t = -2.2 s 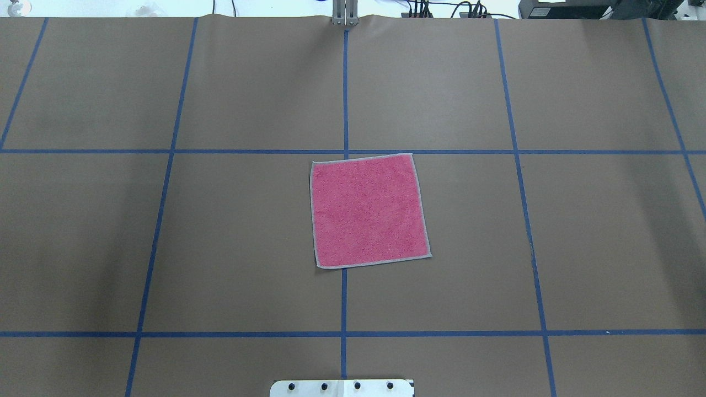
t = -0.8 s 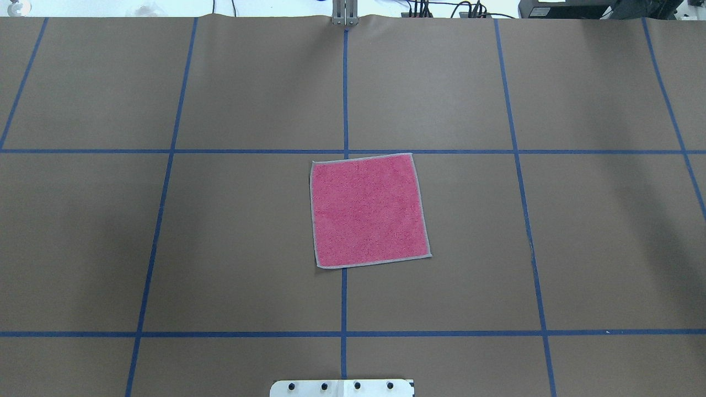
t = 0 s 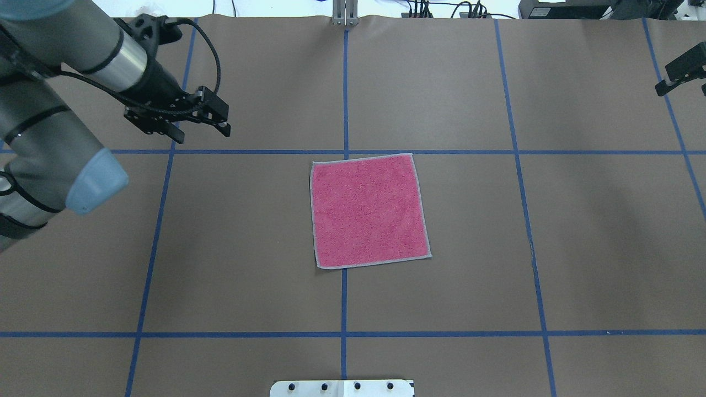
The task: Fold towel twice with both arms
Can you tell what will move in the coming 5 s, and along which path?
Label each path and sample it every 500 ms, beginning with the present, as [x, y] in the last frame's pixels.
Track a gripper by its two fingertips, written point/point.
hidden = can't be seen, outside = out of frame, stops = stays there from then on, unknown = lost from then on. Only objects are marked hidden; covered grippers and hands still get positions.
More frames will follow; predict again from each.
robot's left gripper: [183, 139]/[226, 133] [257, 202]/[297, 185] [284, 239]/[323, 221] [300, 251]/[338, 234] [308, 259]/[340, 246] [311, 262]/[339, 251] [316, 266]/[338, 257] [316, 269]/[338, 261] [317, 270]/[337, 262] [326, 267]/[331, 265] [331, 262]/[331, 262]
robot's right gripper: [659, 93]/[702, 93] [615, 105]/[654, 109] [548, 115]/[585, 127] [536, 120]/[573, 132] [536, 120]/[572, 132] [536, 120]/[572, 132] [536, 119]/[572, 131] [536, 119]/[572, 132] [536, 119]/[572, 132] [536, 119]/[572, 132] [532, 123]/[568, 136]

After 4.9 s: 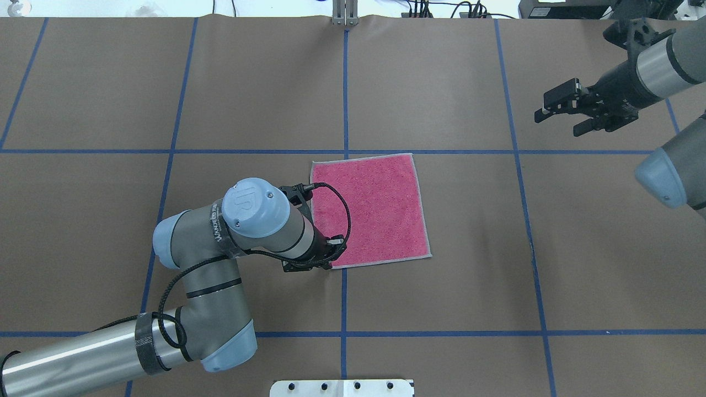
robot's right gripper: [536, 120]/[572, 133] [488, 147]/[525, 160] [434, 186]/[472, 199] [406, 208]/[443, 223] [403, 219]/[436, 232] [407, 225]/[439, 237] [413, 232]/[440, 242] [410, 239]/[437, 249] [413, 241]/[434, 248] [419, 243]/[428, 246] [424, 244]/[424, 244]

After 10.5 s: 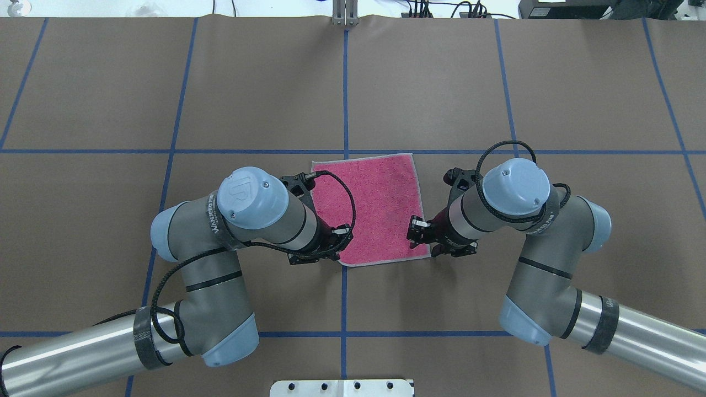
robot's right gripper: [413, 245]/[432, 252] [416, 247]/[428, 251] [421, 249]/[422, 249] [416, 245]/[430, 250] [412, 244]/[434, 252] [412, 245]/[435, 253] [412, 245]/[435, 254] [415, 247]/[430, 253] [422, 250]/[423, 250] [420, 248]/[421, 249] [417, 246]/[418, 246]

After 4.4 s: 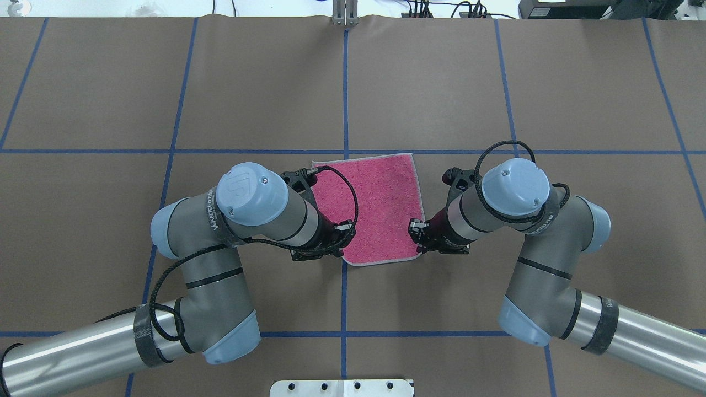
pink and grey towel: [370, 211] [370, 210] [371, 212] [374, 215] [372, 198] [372, 195] [374, 192] stops
robot's left gripper: [340, 253]/[340, 253] [340, 249]/[341, 248] [340, 250]/[340, 250] [336, 233]/[336, 232] [327, 209]/[327, 209] [326, 199]/[326, 198] [329, 194]/[329, 194] [326, 191]/[326, 191] [321, 184]/[321, 184] stops
robot's right gripper: [420, 249]/[421, 249] [417, 246]/[417, 246] [421, 250]/[422, 250] [417, 242]/[418, 242] [417, 214]/[417, 214] [419, 197]/[419, 197] [423, 191]/[424, 191] [416, 188]/[416, 188] stops

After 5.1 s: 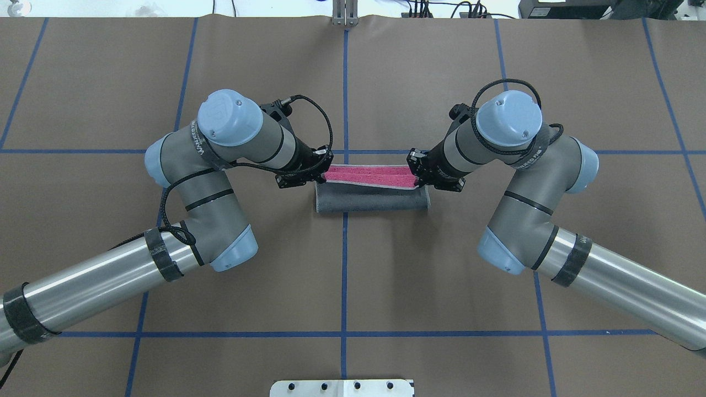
robot's left gripper: [322, 180]/[323, 180] [322, 179]/[322, 179] [318, 181]/[331, 174] [308, 180]/[342, 160] [305, 166]/[339, 144] [285, 133]/[320, 107] [280, 125]/[314, 98] [277, 124]/[312, 97] [277, 123]/[311, 96] stops
robot's right gripper: [418, 183]/[419, 183] [415, 181]/[419, 183] [405, 169]/[435, 187] [410, 157]/[442, 178] [412, 156]/[445, 178] [409, 173]/[442, 194] [409, 192]/[442, 211] [416, 198]/[432, 207] [424, 200]/[425, 201] [439, 183]/[439, 183] [445, 183]/[446, 184]

